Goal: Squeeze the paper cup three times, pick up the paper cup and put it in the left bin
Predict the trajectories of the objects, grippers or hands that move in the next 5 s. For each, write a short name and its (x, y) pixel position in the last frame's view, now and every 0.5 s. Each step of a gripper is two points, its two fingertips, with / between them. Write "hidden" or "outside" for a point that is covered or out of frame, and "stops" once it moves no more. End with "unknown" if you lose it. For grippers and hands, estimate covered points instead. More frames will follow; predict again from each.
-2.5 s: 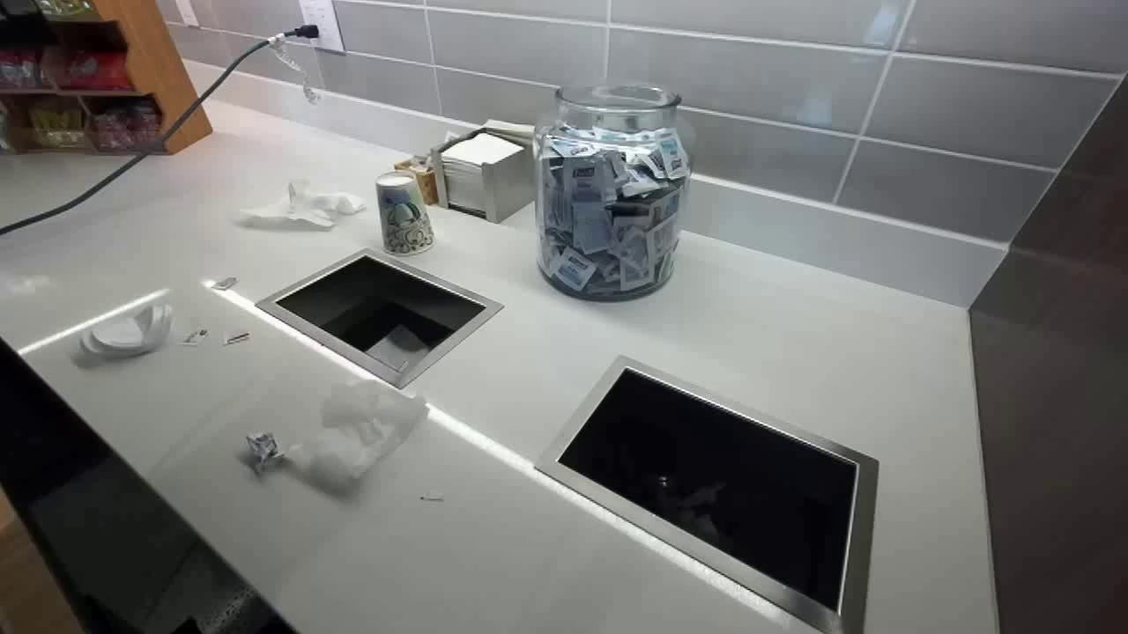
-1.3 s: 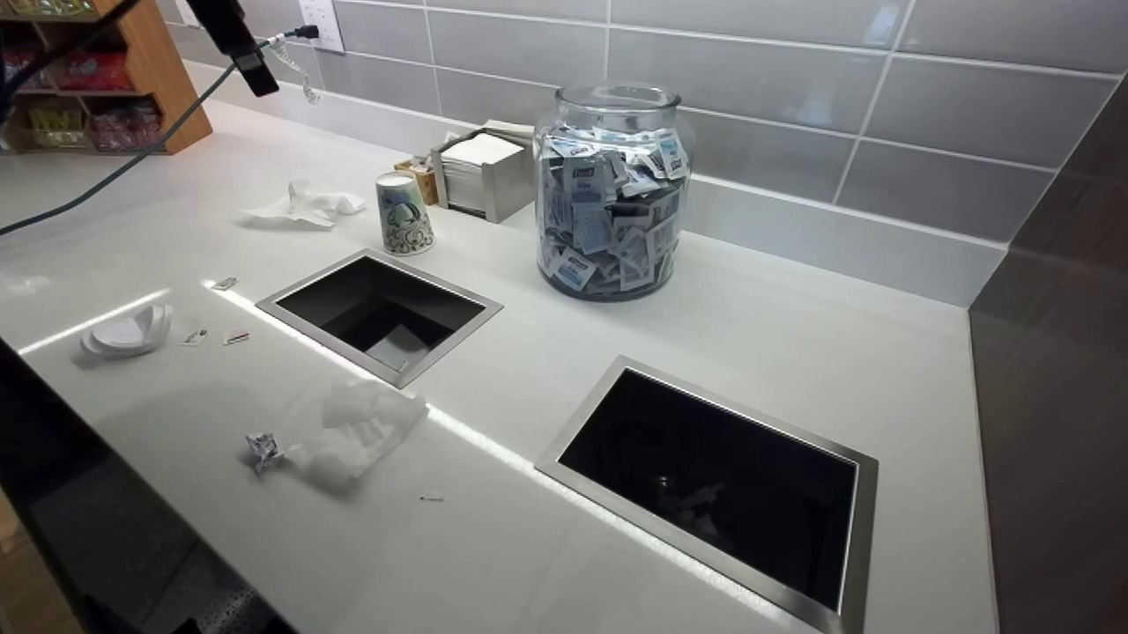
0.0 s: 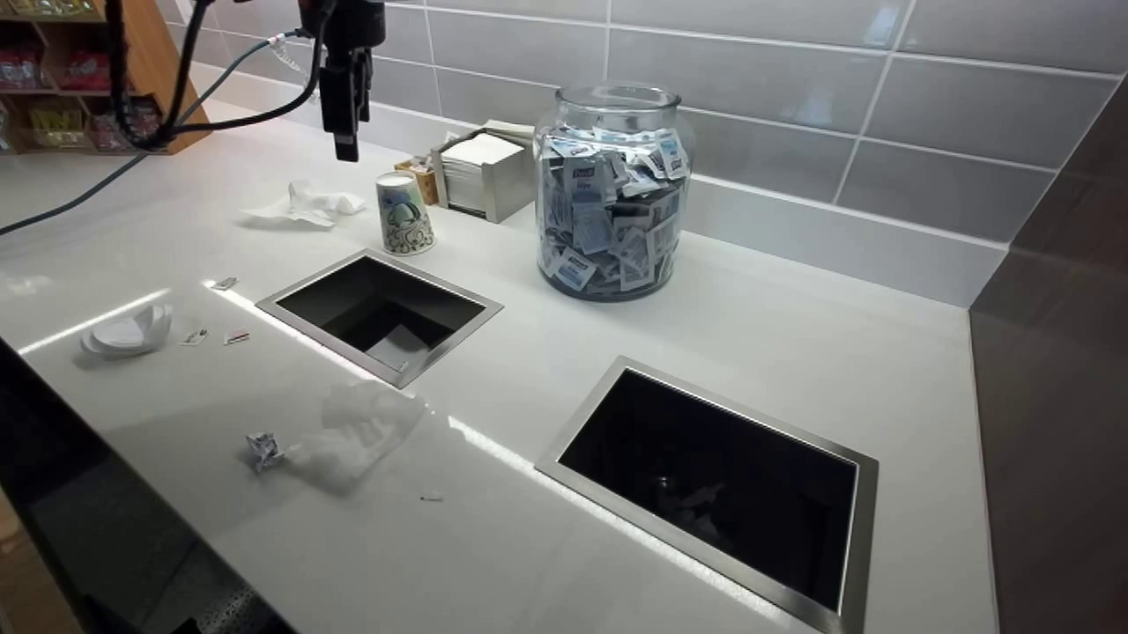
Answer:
gripper: (350, 161)/(361, 125) (381, 195)/(396, 157) (397, 207)/(414, 173) (413, 212)/(434, 183) (407, 220)/(431, 194) (396, 218)/(421, 194) (389, 215)/(409, 197) stops

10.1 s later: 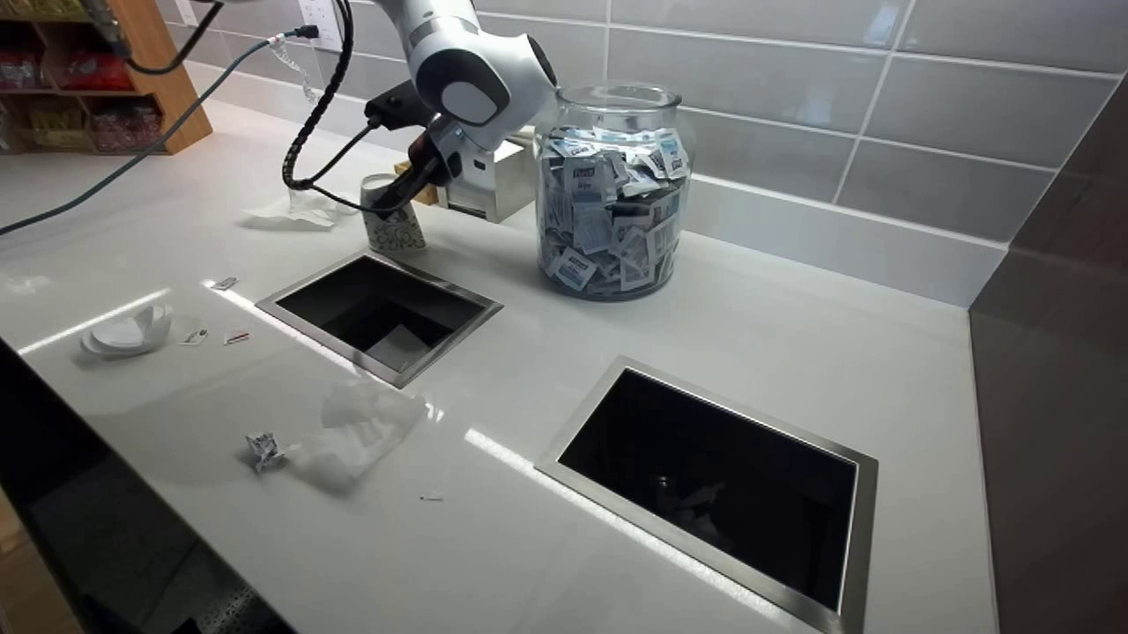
patterned paper cup: (391, 215) (388, 216) (389, 217) (389, 217) (389, 217) (386, 215) (382, 213) (378, 212) (370, 205) stops
gripper: (374, 222)/(385, 212) (372, 222)/(379, 215) (370, 223)/(386, 208) (374, 222)/(399, 199) (372, 228)/(396, 205) (369, 236)/(389, 218) (373, 232)/(381, 225) (371, 224)/(374, 221) (361, 214)/(364, 212) (353, 215)/(358, 210) (349, 223)/(368, 204)

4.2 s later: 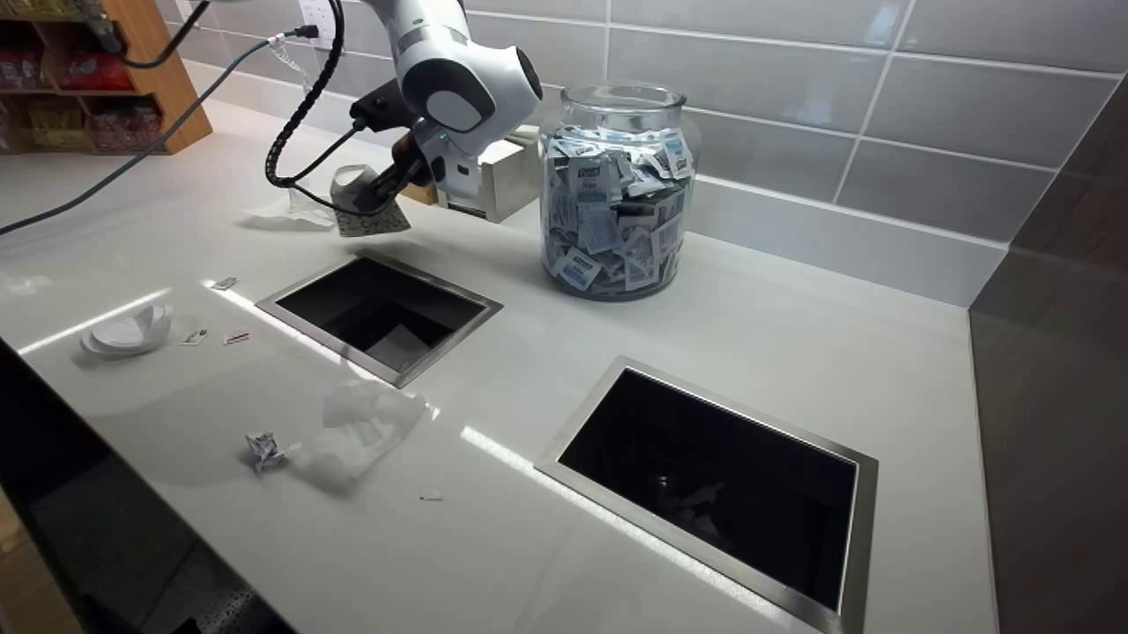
gripper: (358, 213)/(361, 210) (350, 219)/(361, 208) (352, 226)/(375, 202) (354, 232)/(371, 215) (357, 228)/(362, 223) (358, 227)/(361, 225) (358, 227)/(361, 224) (359, 206)/(361, 203) (361, 184)/(363, 182) (392, 204)/(394, 202) (386, 225)/(388, 223)

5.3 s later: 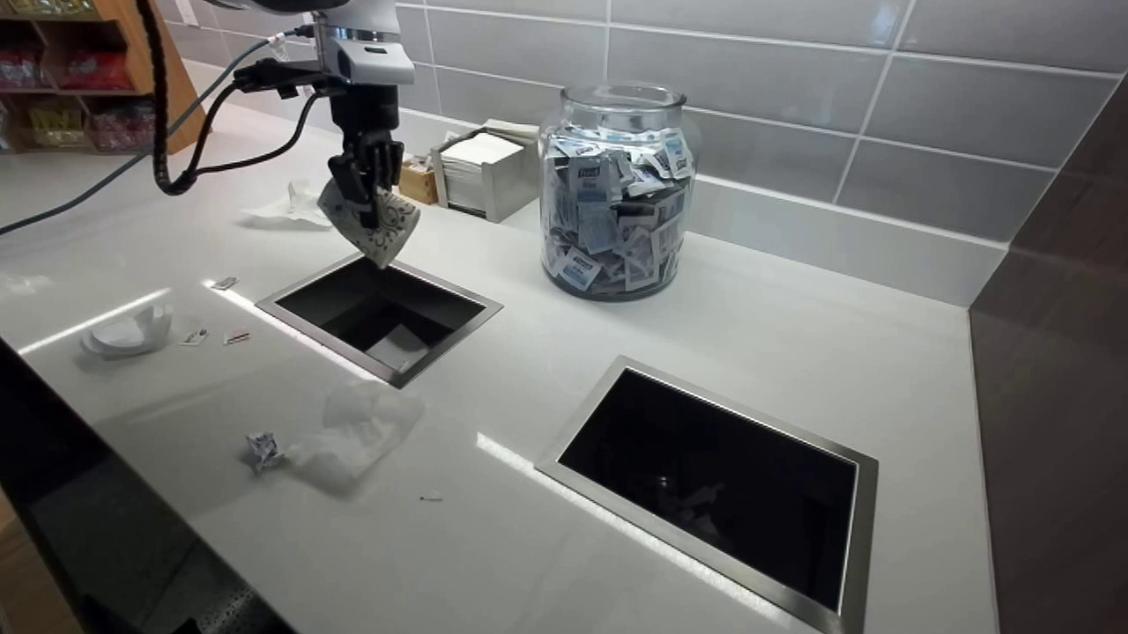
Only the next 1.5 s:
patterned paper cup: (368, 218) (356, 352) hidden hidden
gripper: (372, 229)/(382, 223) (351, 225)/(382, 208) (354, 199)/(381, 176) (356, 196)/(380, 173)

